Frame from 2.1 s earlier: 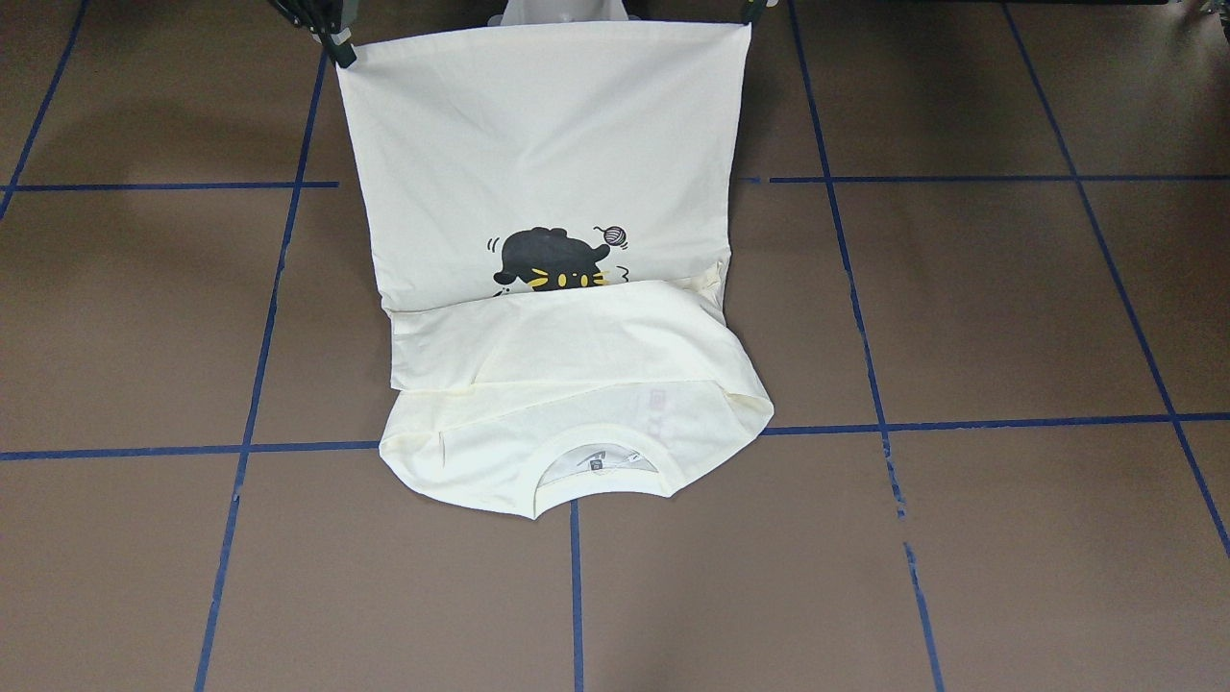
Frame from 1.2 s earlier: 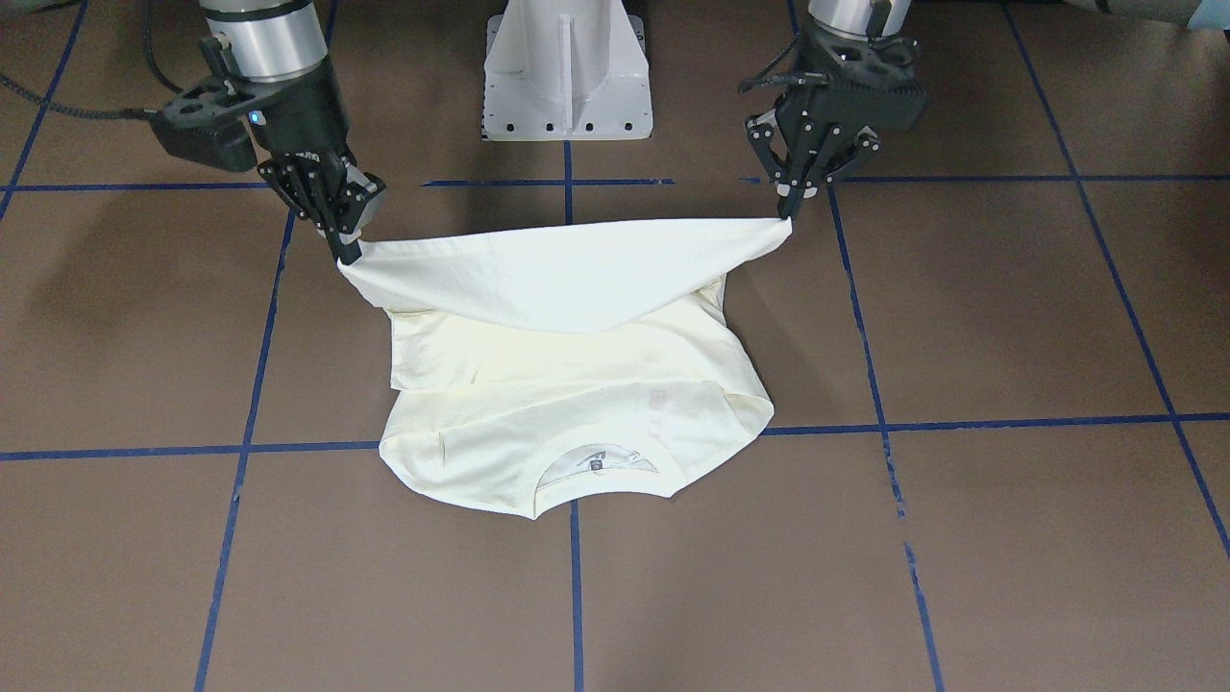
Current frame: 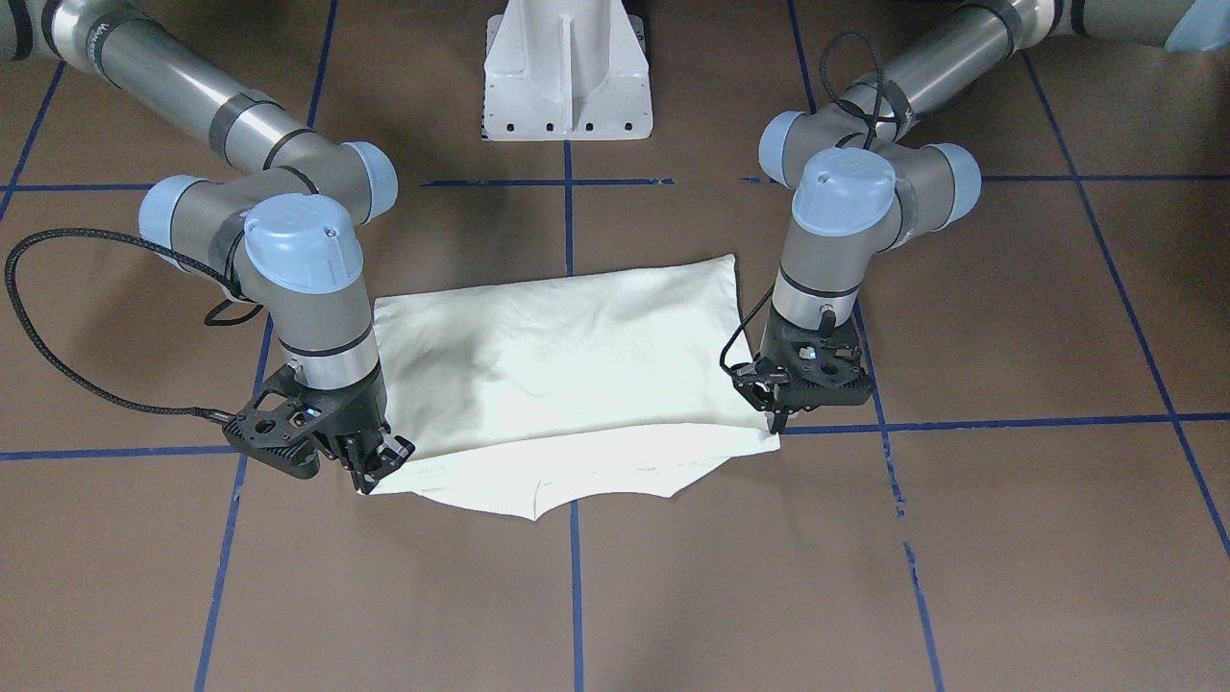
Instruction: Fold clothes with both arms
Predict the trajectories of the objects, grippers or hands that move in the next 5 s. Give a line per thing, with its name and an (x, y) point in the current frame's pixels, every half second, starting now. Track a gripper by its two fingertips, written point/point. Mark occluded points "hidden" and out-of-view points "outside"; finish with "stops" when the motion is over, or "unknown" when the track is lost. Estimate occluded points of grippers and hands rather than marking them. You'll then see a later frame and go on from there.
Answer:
white T-shirt: (569, 384) (569, 384) (569, 384) (569, 384) (569, 384) (588, 390) (611, 397) (633, 404) (653, 432) (671, 465) (684, 488)
robot's left gripper: (774, 429)/(773, 429) (775, 434)/(772, 434) (814, 374)/(748, 359) (790, 283)/(731, 268) (743, 264)/(714, 257) (733, 263)/(708, 257) (723, 262)/(722, 262) (804, 334)/(803, 333) (875, 490)/(873, 490) (872, 598)/(870, 598) (934, 573)/(877, 560)
robot's right gripper: (369, 487)/(368, 486) (393, 486)/(368, 477) (409, 462)/(334, 454) (404, 449)/(325, 443) (402, 450)/(324, 444) (401, 450)/(322, 444) (400, 450)/(321, 444) (398, 451)/(319, 444) (401, 449)/(323, 442) (411, 437)/(333, 431) (472, 453)/(406, 436)

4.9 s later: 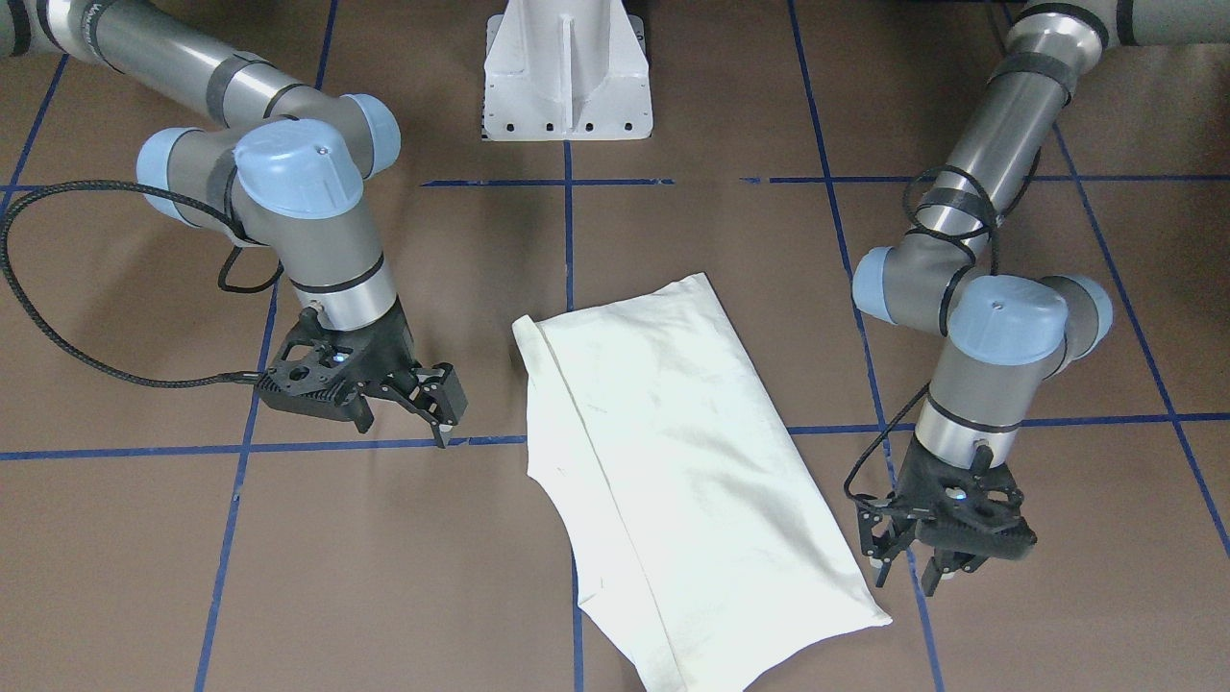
robot's left gripper: (919, 591)/(879, 584) (954, 544)/(872, 520) (952, 537)/(871, 514) (949, 536)/(868, 513) stops
robot's right gripper: (444, 442)/(372, 429) (525, 458)/(478, 445) (555, 452)/(517, 440) (554, 447)/(520, 437) (547, 448)/(518, 439) (544, 446)/(522, 439) (534, 443)/(534, 443) (537, 442)/(537, 442) (541, 443)/(538, 442) (556, 449)/(519, 438) (554, 449)/(517, 438)

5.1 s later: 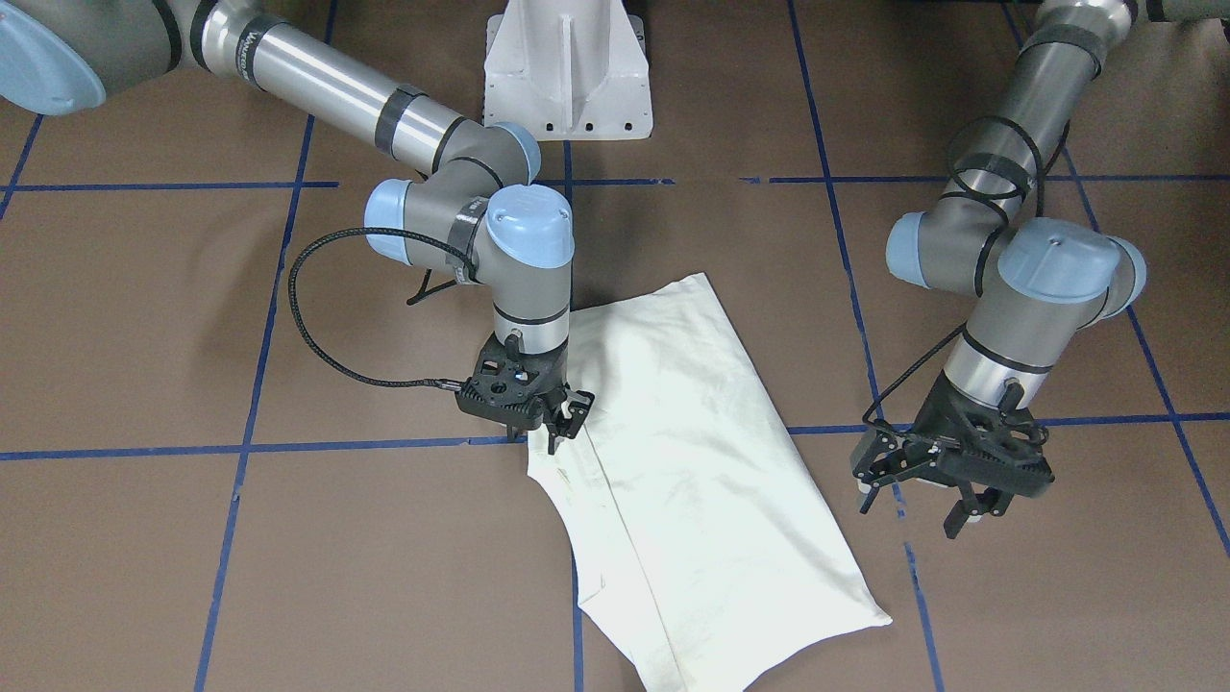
white T-shirt: (684, 488) (684, 488) (684, 488) (684, 488) (667, 484) (650, 479) (624, 465) (588, 438) stops
robot's right gripper: (552, 449)/(515, 438) (549, 447)/(517, 437) (550, 443)/(521, 435) (540, 439)/(536, 438) (539, 437)/(539, 437) (521, 426)/(521, 426) (478, 371)/(478, 371) (466, 333)/(466, 333) (489, 313)/(454, 312) (526, 236)/(461, 241) (522, 228)/(468, 233)

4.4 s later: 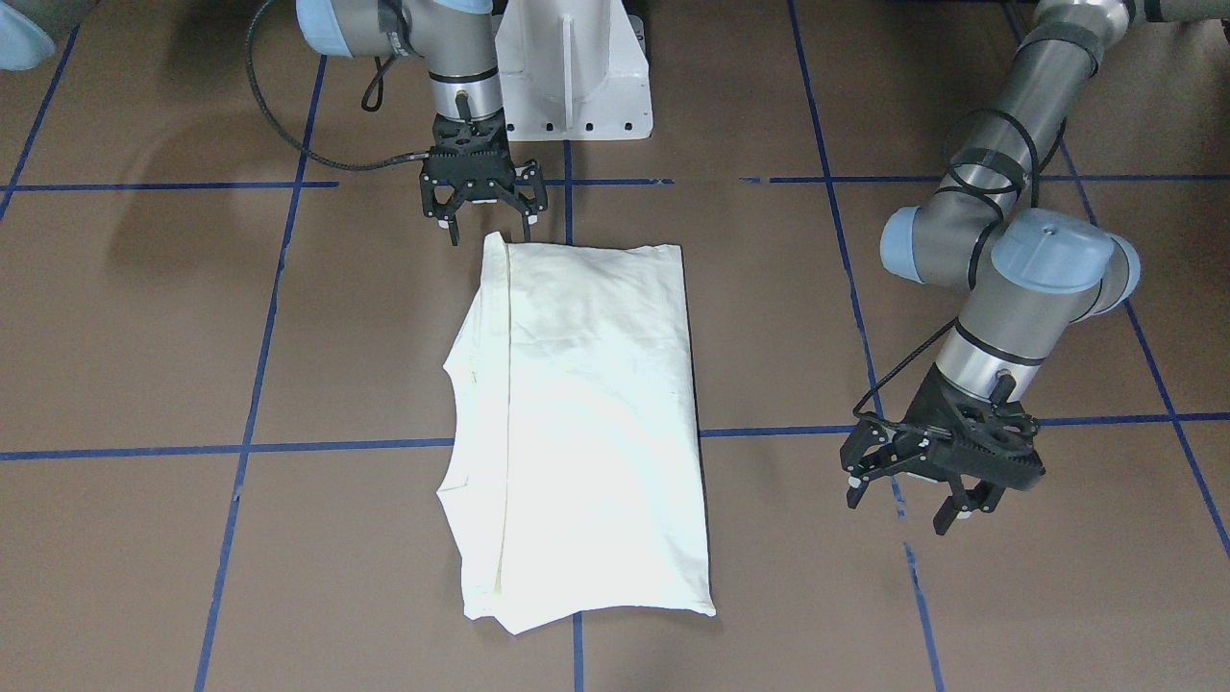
robot's left gripper: (932, 530)/(852, 505) (932, 530)/(852, 505) (933, 530)/(852, 505) (933, 530)/(852, 505) (932, 530)/(851, 505) (931, 530)/(851, 504) (928, 528)/(848, 503) (925, 527)/(845, 502) (910, 519)/(832, 495) (802, 404)/(738, 384) (718, 284)/(674, 274)
robot's right gripper: (525, 241)/(460, 245) (524, 227)/(466, 232) (507, 236)/(482, 238) (506, 238)/(485, 240) (500, 240)/(495, 240) (485, 247)/(485, 247) (453, 236)/(452, 236) (451, 231)/(451, 231) (477, 223)/(447, 222) (508, 208)/(448, 213) (491, 214)/(439, 219)

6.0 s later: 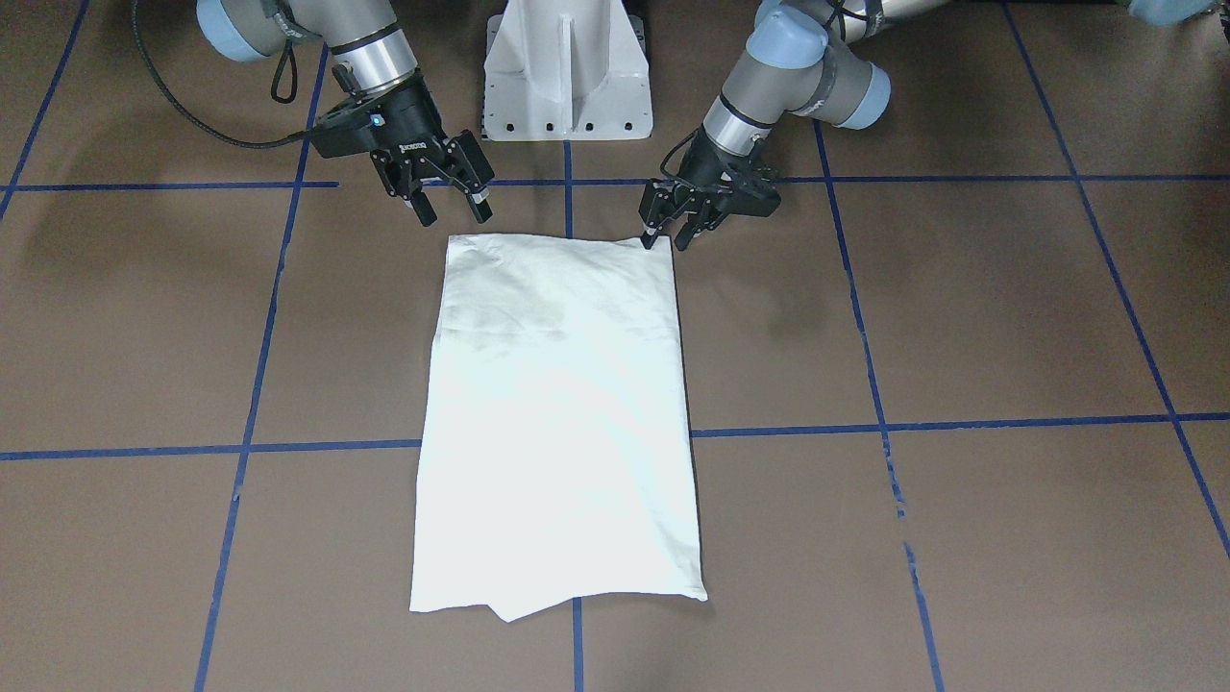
robot's left gripper: (676, 248)/(644, 246) (670, 244)/(640, 242) (667, 241)/(637, 239) (664, 242)/(639, 240) (660, 244)/(646, 243) (653, 244)/(652, 243) (649, 240)/(648, 240) stops
robot's right gripper: (485, 222)/(434, 225) (485, 224)/(434, 227) (484, 225)/(433, 227) (485, 225)/(434, 228) (486, 227)/(435, 229) (481, 238)/(437, 235) (479, 252)/(447, 237) (491, 264)/(460, 245) (492, 268)/(460, 248) (492, 274)/(460, 253) (503, 283)/(472, 262)

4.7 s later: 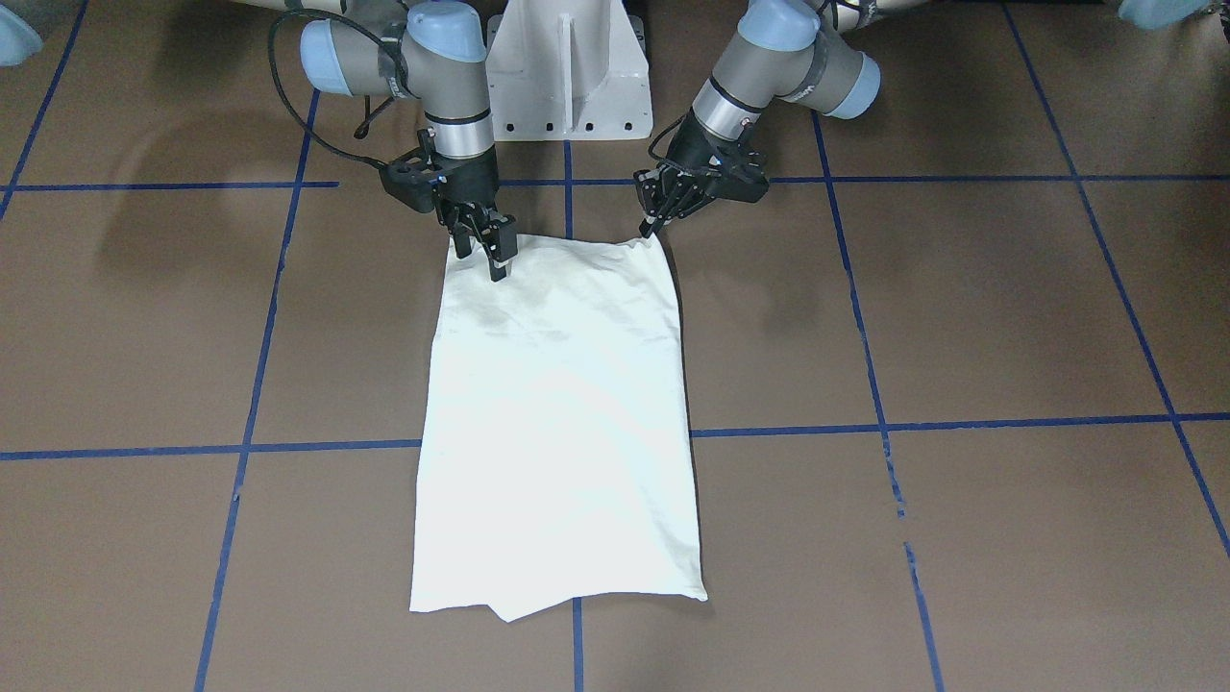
white T-shirt: (559, 427) (559, 427) (559, 427) (561, 417) (570, 374) (579, 331) (586, 325) (590, 362) (587, 379) (586, 395) (586, 411)
robot's left gripper: (645, 236)/(644, 236) (645, 235)/(644, 235) (644, 234)/(642, 234) (639, 221)/(638, 221) (648, 120)/(646, 120) (659, 98)/(657, 98) (670, 179)/(668, 179) (684, 245)/(682, 245) (684, 302)/(683, 302) (693, 338)/(692, 338) (697, 348)/(695, 348)
robot's right gripper: (498, 279)/(467, 259) (502, 285)/(473, 264) (496, 284)/(484, 274) (493, 275)/(492, 274) (489, 215)/(487, 214) (486, 190)/(484, 189) (495, 254)/(493, 252) (503, 341)/(501, 339) (512, 406)/(510, 405) (520, 427)/(518, 425) (524, 451)/(522, 449)

